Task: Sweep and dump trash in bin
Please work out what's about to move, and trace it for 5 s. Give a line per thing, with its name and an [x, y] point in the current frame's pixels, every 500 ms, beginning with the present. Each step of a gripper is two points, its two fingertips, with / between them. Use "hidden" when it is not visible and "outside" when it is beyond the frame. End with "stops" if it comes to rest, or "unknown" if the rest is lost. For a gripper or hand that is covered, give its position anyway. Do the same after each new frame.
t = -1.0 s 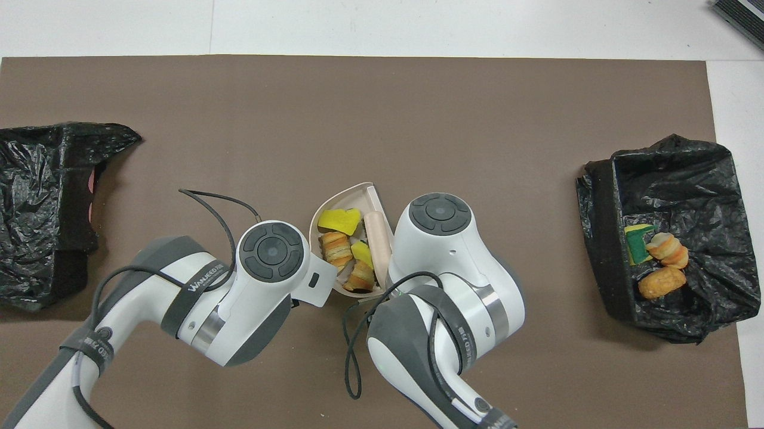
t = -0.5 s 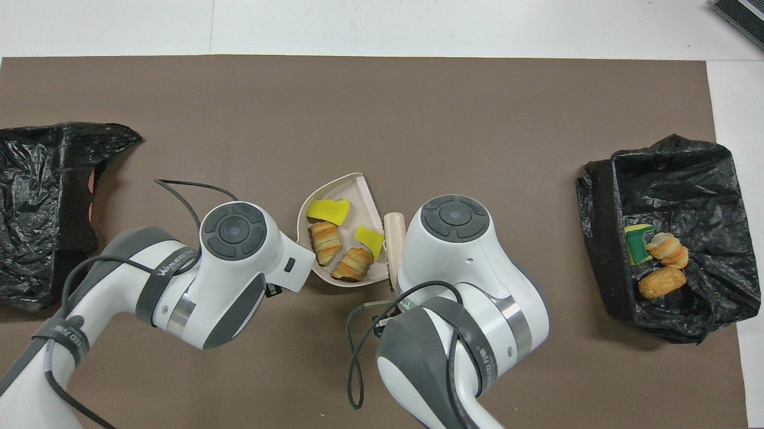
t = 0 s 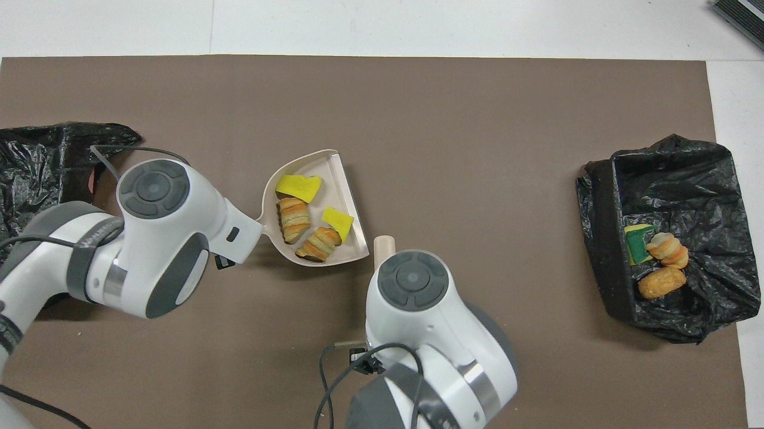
beige dustpan: [304, 211] [203, 185] [113, 204] [43, 225] [2, 235] hidden hidden hidden [24, 182] [94, 177] [183, 171]
beige hand brush: [388, 305] [369, 359] stops
yellow sponge piece: [298, 187] [208, 154] [130, 169] hidden hidden hidden [11, 171] hidden hidden hidden hidden
yellow sponge piece: [338, 223] [242, 200] [155, 222] [65, 244] [2, 254] [8, 246] [17, 240] [15, 236] [12, 234] [12, 234] hidden
striped toy croissant: [294, 219] [196, 189] [112, 206] hidden hidden hidden [6, 201] hidden hidden hidden hidden
striped toy croissant: [319, 244] [217, 224] [127, 243] hidden hidden hidden [4, 261] hidden [1, 268] [1, 268] hidden
robot's left gripper: [212, 233]/[208, 218] [113, 206]/[112, 188] [13, 213]/[16, 195] outside outside outside outside outside outside [16, 244]/outside [146, 244]/[128, 238]
robot's right gripper: [392, 384]/[378, 385] [382, 415]/[369, 417] [388, 415]/[367, 416] [402, 388]/[356, 387] [446, 321]/[396, 312] [543, 256]/[485, 246] [621, 221]/[554, 208] [642, 211]/[572, 197] [656, 212]/[585, 201] [676, 215]/[605, 208] [682, 229]/[613, 220]

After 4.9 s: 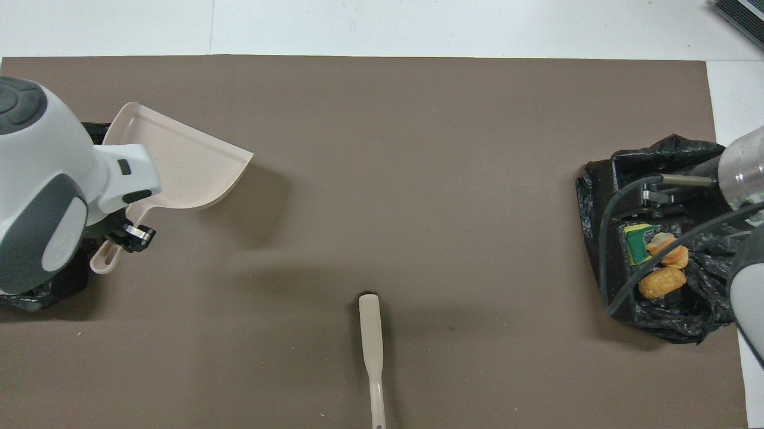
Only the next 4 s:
beige dustpan: [168, 172] [271, 164] [351, 184] [362, 182] stops
robot's left gripper: [129, 244]/[110, 237] [257, 246]/[239, 243] [353, 245]/[337, 244] [375, 238]/[353, 238] [343, 200]/[299, 207] [247, 171]/[199, 176] [135, 170]/[78, 178] [57, 188]/outside [46, 216]/outside
robot's right gripper: [681, 227]/[612, 219] [692, 229]/[622, 220] [693, 220]/[624, 211] stops

